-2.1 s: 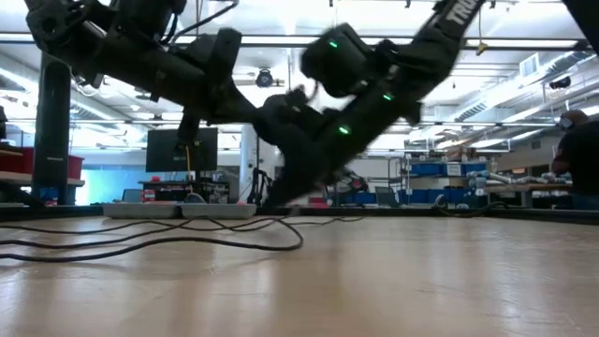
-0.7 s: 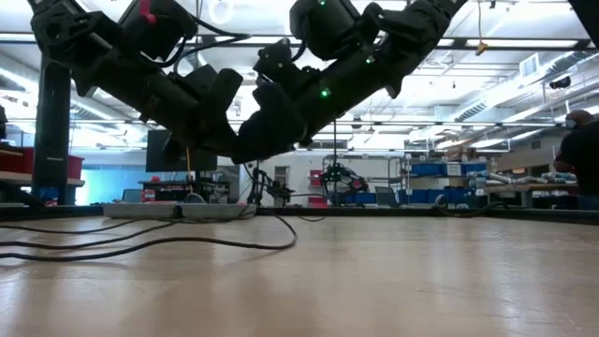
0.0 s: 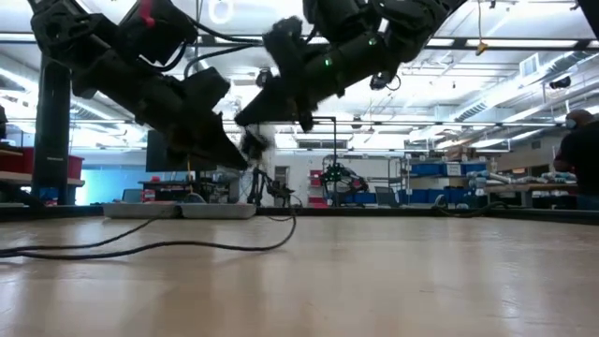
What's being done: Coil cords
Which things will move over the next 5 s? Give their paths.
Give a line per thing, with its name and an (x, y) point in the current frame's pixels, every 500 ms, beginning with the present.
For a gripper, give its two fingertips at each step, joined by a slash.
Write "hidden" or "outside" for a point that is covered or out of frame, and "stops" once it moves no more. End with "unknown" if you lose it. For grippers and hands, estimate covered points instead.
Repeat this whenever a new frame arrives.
black cord spool: (255, 143) (211, 199) stops
robot's left gripper: (246, 167)/(246, 167) (243, 172)/(243, 172) (244, 171)/(245, 169) (258, 150)/(261, 143) (254, 123)/(256, 117) (218, 139)/(219, 138) (192, 122)/(192, 122) (207, 132)/(210, 131) (215, 157)/(225, 153) (210, 166)/(218, 163) (201, 173)/(210, 171)
robot's right gripper: (237, 118)/(237, 118) (254, 140)/(254, 140) (271, 165)/(275, 170) (268, 166)/(273, 172) (267, 166)/(273, 171) (271, 169)/(278, 172) (284, 182)/(290, 184) (292, 190)/(297, 191) (299, 197)/(303, 197) stops

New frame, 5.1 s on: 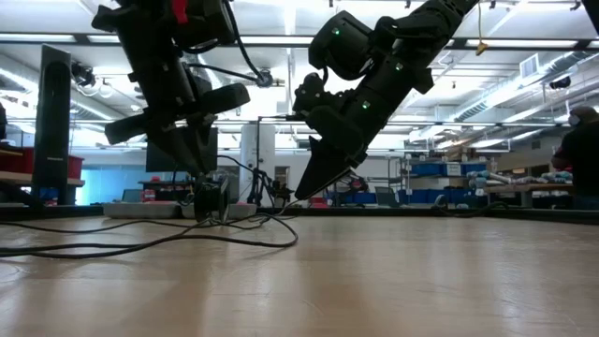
black cord spool: (212, 199) (214, 199) (223, 194) (243, 174) (272, 139) (291, 113) (294, 102) (291, 103) (283, 114) (285, 108) (290, 95)
robot's left gripper: (199, 176)/(208, 174) (202, 188)/(211, 186) (207, 193)/(208, 193) (224, 174)/(224, 174) (273, 150)/(273, 150) (276, 114)/(276, 114) (284, 91)/(284, 91) (277, 110)/(277, 110) (269, 120)/(269, 120) (269, 118)/(269, 118) (277, 103)/(277, 103)
robot's right gripper: (299, 197)/(303, 197) (298, 196)/(302, 197) (298, 196)/(301, 196) (322, 215)/(324, 213) (367, 222)/(366, 226) (372, 124)/(374, 133) (307, 157)/(312, 165) (308, 165)/(312, 174) (321, 182)/(326, 191) (321, 175)/(323, 185) (310, 169)/(313, 171)

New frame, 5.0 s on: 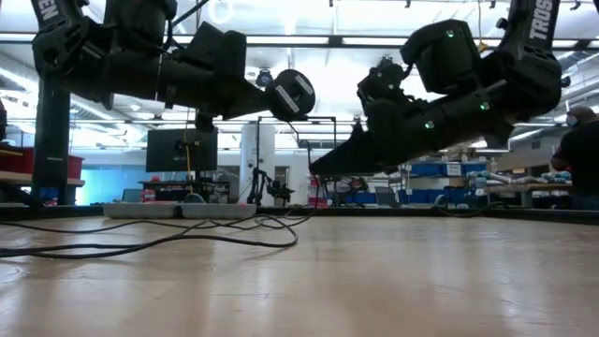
black cord spool: (290, 95) (289, 96) (288, 91) (287, 84) (291, 83) (294, 81) (296, 92) (299, 103) (301, 114) (307, 95) (311, 87)
robot's left gripper: (277, 103)/(277, 103) (276, 103)/(276, 103) (275, 104)/(275, 104) (276, 92)/(276, 92) (281, 87)/(281, 87) (282, 89)/(282, 89) (274, 138)/(274, 138) (278, 148)/(278, 148) (289, 116)/(289, 116) (297, 92)/(297, 92) (298, 93)/(298, 93)
robot's right gripper: (310, 169)/(313, 171) (323, 203)/(325, 204) (314, 186)/(315, 188) (311, 181)/(313, 184) (294, 180)/(298, 181) (311, 191)/(311, 191) (311, 129)/(311, 129) (298, 97)/(298, 97) (295, 91)/(295, 91) (302, 112)/(302, 112) (328, 161)/(330, 161)

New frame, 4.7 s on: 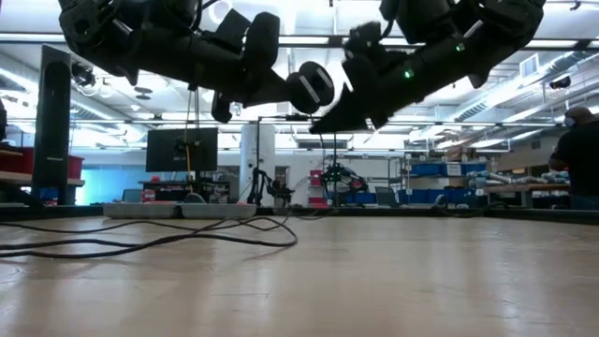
black cord spool: (310, 87) (310, 85) (302, 77) (292, 70) (292, 76) (286, 107) (281, 132) (277, 127) (288, 114) (272, 108) (258, 95)
robot's left gripper: (297, 93)/(297, 93) (297, 94)/(297, 94) (290, 87)/(290, 87) (280, 75)/(280, 75) (281, 76)/(281, 76) (282, 84)/(282, 84) (265, 137)/(265, 137) (264, 127)/(264, 127) (276, 117)/(276, 117) (259, 110)/(259, 110) (246, 103)/(246, 103)
robot's right gripper: (312, 133)/(312, 133) (329, 162)/(333, 164) (323, 178)/(330, 184) (281, 179)/(289, 183) (263, 174)/(269, 179) (297, 177)/(297, 177) (308, 133)/(308, 133) (253, 137)/(253, 137) (279, 177)/(281, 177) (336, 201)/(338, 200) (313, 148)/(316, 149)

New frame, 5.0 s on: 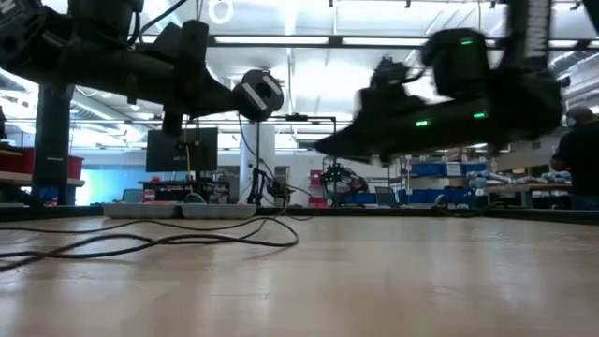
black cord spool: (258, 95) (260, 94) (261, 93) (263, 92) (258, 112) (257, 113) (257, 109) (264, 97) (250, 92) (231, 91) (230, 89)
robot's left gripper: (246, 103)/(246, 103) (248, 96)/(248, 96) (250, 91)/(250, 91) (249, 100)/(249, 100) (243, 119)/(243, 119) (245, 124)/(245, 124) (242, 116)/(242, 116) (254, 99)/(254, 99) (245, 101)/(245, 101) (221, 103)/(221, 103) (221, 98)/(221, 98)
robot's right gripper: (313, 148)/(316, 149) (266, 168)/(269, 167) (264, 165)/(267, 164) (275, 154)/(275, 154) (301, 108)/(301, 108) (275, 79)/(275, 79) (256, 95)/(256, 95) (251, 98)/(253, 101) (284, 154)/(289, 157) (289, 143)/(293, 148) (231, 171)/(241, 175)

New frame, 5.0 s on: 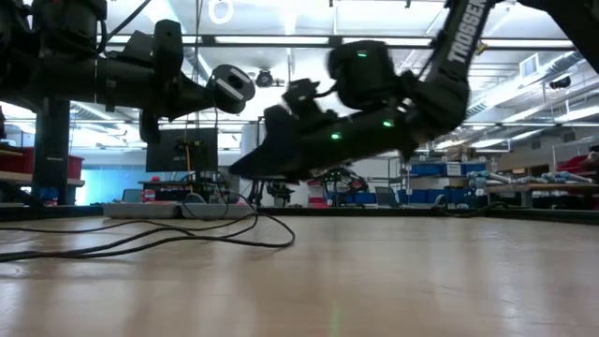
black cord spool: (230, 89) (230, 88) (234, 99) (237, 110) (240, 114) (243, 118) (243, 119) (243, 119) (244, 119) (246, 116) (249, 106)
long black cord: (163, 232) (163, 232) (172, 230) (181, 228) (190, 226) (199, 224) (196, 227) (200, 229) (211, 229) stops
robot's left gripper: (221, 98)/(221, 98) (221, 97)/(221, 97) (222, 90)/(222, 90) (226, 118)/(226, 118) (232, 128)/(232, 128) (232, 125)/(232, 125) (232, 126)/(232, 126) (231, 127)/(231, 127) (232, 127)/(232, 127) (233, 123)/(233, 123) (236, 118)/(236, 118)
robot's right gripper: (231, 171)/(241, 175) (230, 196)/(235, 198) (284, 197)/(284, 197) (315, 112)/(315, 112) (309, 88)/(309, 88) (265, 70)/(265, 70) (278, 89)/(278, 89) (360, 167)/(360, 167) (387, 190)/(387, 190) (396, 175)/(400, 182) (385, 118)/(390, 131)

